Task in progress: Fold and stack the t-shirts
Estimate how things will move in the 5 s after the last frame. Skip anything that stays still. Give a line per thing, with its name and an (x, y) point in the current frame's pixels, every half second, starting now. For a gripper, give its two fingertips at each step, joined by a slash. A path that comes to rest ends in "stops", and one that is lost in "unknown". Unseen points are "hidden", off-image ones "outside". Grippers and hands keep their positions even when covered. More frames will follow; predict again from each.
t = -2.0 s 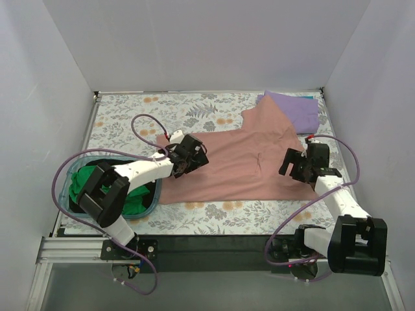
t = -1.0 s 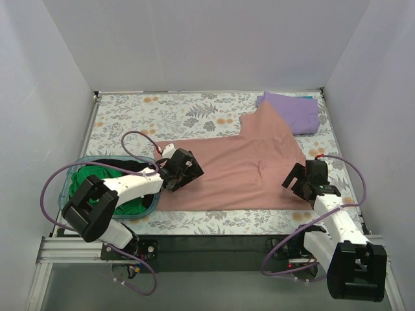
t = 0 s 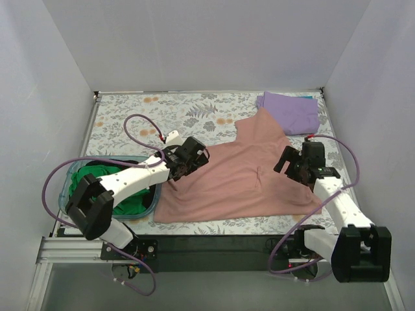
pink printed t-shirt: (243, 176) (249, 179) (252, 181) (252, 181) (252, 181) (252, 181) (252, 181) (252, 181) (253, 181) (251, 186) (251, 193)
robot's left gripper: (181, 172)/(201, 160) (175, 168)/(194, 156) (167, 161)/(185, 147) (161, 159)/(174, 148) (168, 154)/(169, 153) (169, 155)/(169, 154) (169, 155)/(170, 155) (169, 156)/(170, 156) (168, 158)/(169, 157) (169, 166)/(170, 165) (167, 172)/(168, 171)
robot's right gripper: (276, 168)/(294, 177) (291, 174)/(307, 187) (295, 175)/(312, 188) (275, 135)/(295, 140) (267, 107)/(287, 108) (260, 110)/(275, 109) (262, 118)/(270, 117) (269, 117)/(269, 117) (282, 122)/(282, 122) (305, 144)/(305, 144) (319, 172)/(319, 172)

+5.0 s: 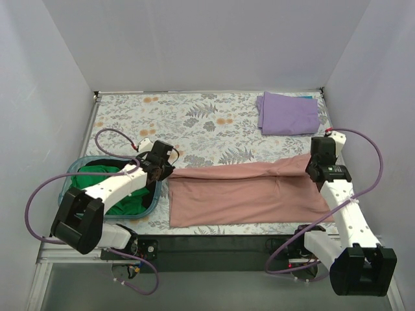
pink printed t-shirt: (251, 193) (251, 194) (251, 194) (251, 194) (250, 194) (249, 196) (247, 197) (247, 198) (246, 198) (228, 189) (205, 171)
blue plastic basket of green and black clothes: (110, 187) (103, 189) (97, 190) (97, 190) (96, 190) (96, 190) (96, 190) (96, 190) (95, 190) stops
robot's left gripper: (167, 171)/(168, 171) (164, 177)/(174, 168) (170, 169)/(185, 157) (180, 180)/(196, 170) (177, 182)/(193, 171) (175, 184)/(191, 173) (172, 189)/(187, 178) (170, 190)/(186, 178) (168, 192)/(183, 180) (163, 197)/(178, 184) (167, 198)/(182, 185)
robot's right gripper: (318, 169)/(318, 169) (319, 180)/(327, 186) (292, 163)/(311, 171) (271, 169)/(281, 170) (279, 173)/(279, 173) (273, 170)/(274, 171) (271, 173)/(271, 173) (277, 188)/(277, 188) (290, 184)/(290, 184) (260, 158)/(260, 158) (208, 123)/(208, 123)

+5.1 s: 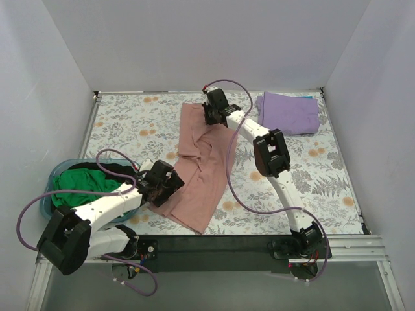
pink printed t-shirt: (200, 167) (212, 163) (218, 160) (219, 160) (219, 160) (219, 160) (219, 160) (219, 164) (219, 158) (219, 145) (219, 140)
robot's left gripper: (167, 198)/(182, 185) (189, 208)/(205, 196) (206, 208)/(224, 198) (192, 200)/(212, 190) (175, 222)/(190, 215) (190, 222)/(193, 221) (191, 226)/(192, 225) (192, 228)/(193, 227) (201, 195)/(202, 194) (199, 155)/(200, 154) (196, 143)/(197, 142)
robot's right gripper: (208, 121)/(208, 121) (224, 109)/(225, 109) (208, 108)/(221, 108) (225, 106)/(243, 104) (238, 210)/(255, 208) (236, 220)/(248, 219) (244, 222)/(244, 222) (246, 223)/(246, 223) (242, 195)/(242, 195) (243, 153)/(243, 153) (246, 140)/(246, 140)

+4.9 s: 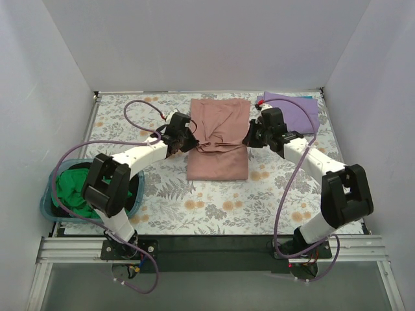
robot's left gripper: (197, 144)/(198, 144) (192, 142)/(206, 133) (179, 155)/(195, 144) (171, 179)/(187, 166) (172, 182)/(188, 169) (178, 182)/(194, 169) (178, 184)/(193, 172) (176, 185)/(192, 172) (180, 181)/(194, 170) (189, 152)/(204, 143) (199, 137)/(214, 130)
robot's right gripper: (243, 141)/(243, 141) (244, 138)/(254, 140) (220, 146)/(236, 144) (204, 157)/(220, 154) (204, 130)/(221, 127) (203, 151)/(218, 146) (201, 152)/(217, 149) (203, 132)/(219, 129) (223, 144)/(241, 142) (236, 176)/(254, 174) (239, 178)/(258, 177)

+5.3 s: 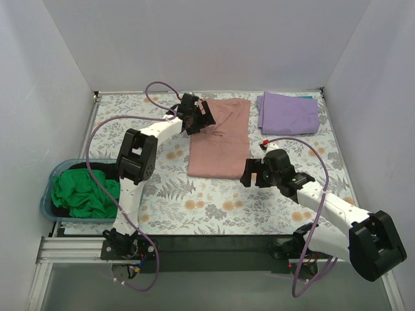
pink printed t-shirt: (219, 139) (219, 139) (219, 139) (221, 143) (216, 167) (214, 169) (212, 162) (212, 156) (210, 152) stops
robot's left gripper: (199, 131)/(214, 123) (183, 140)/(201, 130) (182, 176)/(196, 168) (195, 176)/(196, 176) (197, 216)/(198, 216) (198, 208)/(199, 207) (194, 177)/(195, 176) (181, 149)/(182, 148) (175, 139)/(177, 138) (167, 140)/(183, 126) (164, 172)/(179, 158)
robot's right gripper: (241, 179)/(260, 178) (242, 180)/(261, 180) (240, 180)/(251, 181) (242, 179)/(242, 179) (249, 208)/(249, 208) (254, 203)/(254, 203) (250, 166)/(250, 166) (239, 136)/(239, 136) (229, 127)/(229, 127) (225, 126)/(242, 127) (226, 144)/(243, 141)

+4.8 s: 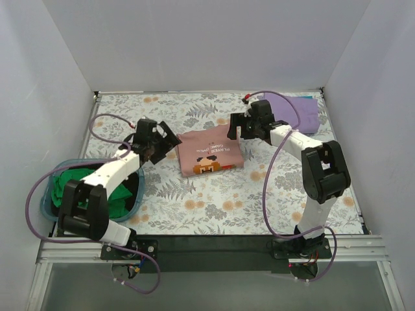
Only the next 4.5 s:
pink printed t-shirt: (209, 151) (209, 150) (209, 146) (224, 129) (240, 119) (256, 111) (274, 103) (280, 104) (288, 107) (292, 109)
robot's left gripper: (166, 156)/(181, 142) (162, 175)/(176, 160) (160, 178)/(175, 163) (159, 154)/(172, 140) (152, 132)/(170, 127) (155, 128)/(174, 132) (156, 121)/(176, 126) (155, 124)/(176, 127) (154, 125)/(175, 128) (154, 124)/(173, 122)
robot's right gripper: (228, 136)/(245, 134) (226, 141)/(239, 138) (227, 133)/(227, 133) (243, 113)/(243, 113) (257, 105)/(257, 105) (275, 91)/(275, 91) (291, 84)/(291, 84) (309, 92)/(309, 92) (311, 102)/(324, 101) (299, 112)/(320, 115)

